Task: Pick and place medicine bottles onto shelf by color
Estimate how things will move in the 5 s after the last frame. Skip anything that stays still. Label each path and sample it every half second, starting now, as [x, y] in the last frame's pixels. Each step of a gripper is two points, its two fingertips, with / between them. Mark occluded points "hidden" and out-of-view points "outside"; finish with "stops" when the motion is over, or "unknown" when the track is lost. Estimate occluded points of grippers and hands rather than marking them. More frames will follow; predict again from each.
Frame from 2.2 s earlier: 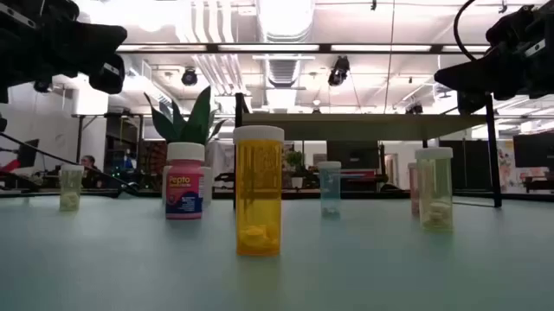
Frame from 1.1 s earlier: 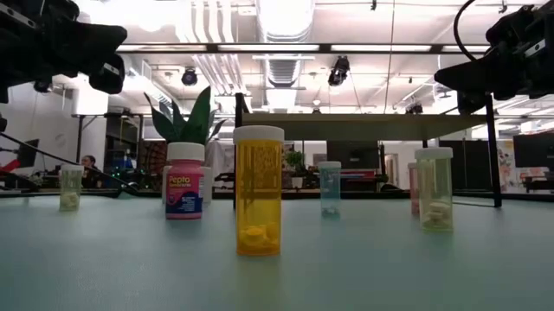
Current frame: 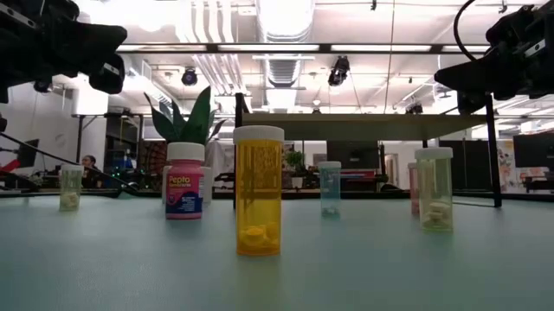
robot's left gripper: [122, 40]/[122, 40] [122, 40]/[122, 40] [122, 40]/[122, 40] [122, 40]/[122, 40] [122, 29]/[122, 29] outside outside outside stops
robot's right gripper: [434, 97]/[433, 98] [434, 97]/[433, 98] [434, 97]/[433, 98] [434, 97]/[433, 98] [433, 56]/[432, 57] [432, 40]/[431, 42] [423, 10]/[422, 11] outside outside [384, 44]/[383, 45] [338, 89]/[332, 91]

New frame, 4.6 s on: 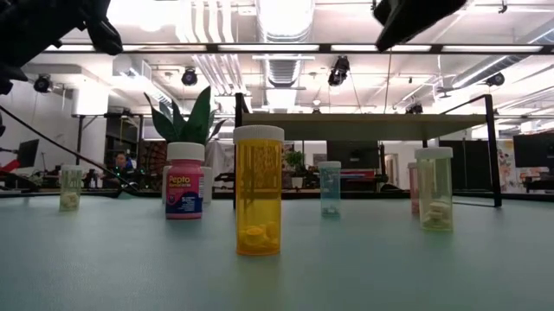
blue pill bottle: [330, 188] [330, 188] [330, 188] [330, 188] [323, 134] [314, 63] [306, 67] [302, 71] [314, 79] [322, 104] [320, 108]
robot's right gripper: [376, 50]/[375, 51] [334, 108]/[327, 106] [328, 173]/[322, 162] [325, 181]/[321, 175] [323, 152]/[320, 153] [293, 1]/[293, 13] outside/[283, 6] [281, 59]/[285, 65] [316, 90]/[321, 92] [317, 103]/[322, 104] [311, 89]/[319, 92]

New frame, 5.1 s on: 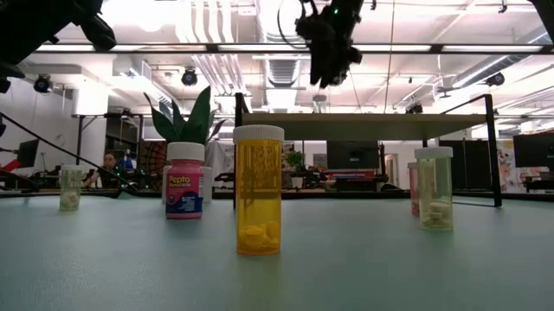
blue pill bottle: [319, 109] [319, 109] [317, 109] [307, 111] [301, 111] [287, 111] [269, 110] [265, 110] [267, 111] stops
robot's right gripper: [315, 81]/[323, 84] [340, 96]/[341, 97] [318, 120]/[318, 120] [305, 116]/[305, 116] [311, 117]/[311, 117] [294, 122]/[294, 122] [277, 120]/[277, 120] [263, 110]/[263, 110] [264, 108]/[264, 108] [273, 113]/[273, 113] [306, 80]/[306, 80]

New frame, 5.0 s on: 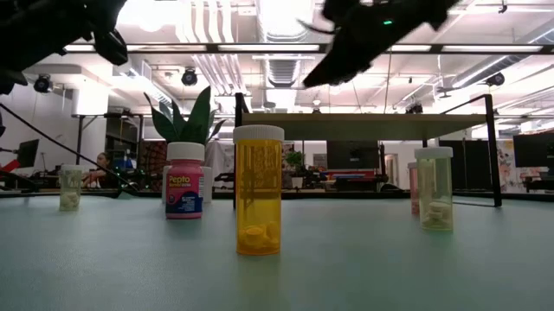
pink Pepto bottle: [184, 181] [184, 181] [184, 181] [184, 181] [184, 181] [185, 180] [186, 179] [188, 178] [283, 46] [310, 58] [311, 89]
robot's left gripper: outside outside outside outside [180, 92]/[180, 92] [190, 125]/[189, 120] [193, 146]/[189, 143] [189, 154]/[186, 153] [275, 18]/outside [297, 45]/[306, 36] [299, 81]/[308, 75]
robot's right gripper: [306, 80]/[306, 80] [351, 38]/[351, 38] [365, 23]/[365, 23] [380, 15]/[380, 15] [379, 20]/[379, 20] [379, 22]/[379, 22] [379, 26]/[379, 26] [379, 26]/[379, 26] [381, 31]/[381, 31] [399, 28]/[399, 28] [399, 30]/[399, 30]

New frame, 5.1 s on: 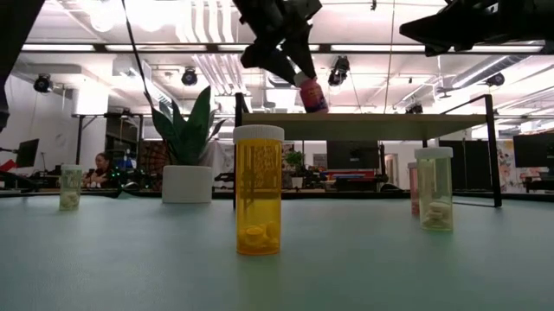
small pale green pill bottle: [70, 187] [70, 187] [70, 187] [70, 187] [70, 187] [70, 187] [70, 187] [70, 187] [70, 187] [72, 186] [130, 107]
robot's left gripper: [297, 83]/[309, 75] [300, 63]/[313, 53] [308, 69]/[314, 66] [320, 67]/[323, 66] outside outside [102, 89]/[108, 87] [72, 140]/[89, 142] [66, 165]/[85, 168] [71, 176]/[80, 177] [115, 109]/[122, 103]
robot's right gripper: [399, 30]/[399, 30] [399, 30]/[399, 30] [399, 31]/[399, 31] [399, 31]/[399, 31] [399, 32]/[399, 32] [392, 50]/[389, 54] [391, 41]/[385, 48] [392, 41]/[385, 48] [396, 37]/[388, 44] stops

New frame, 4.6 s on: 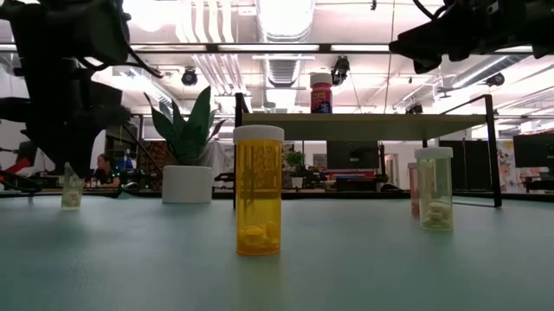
small pale green pill bottle: [73, 186] [144, 87] [223, 8] [273, 37] [272, 80] [271, 100] [271, 103] stops
robot's left gripper: [72, 174]/[80, 175] [137, 76]/[142, 68] outside [274, 34]/[277, 29] [271, 80]/[274, 78] [267, 96]/[270, 94] [268, 96]/[274, 93] [269, 76]/[275, 72] [275, 60]/[276, 58] [273, 83]/[273, 83] [271, 91]/[271, 91]

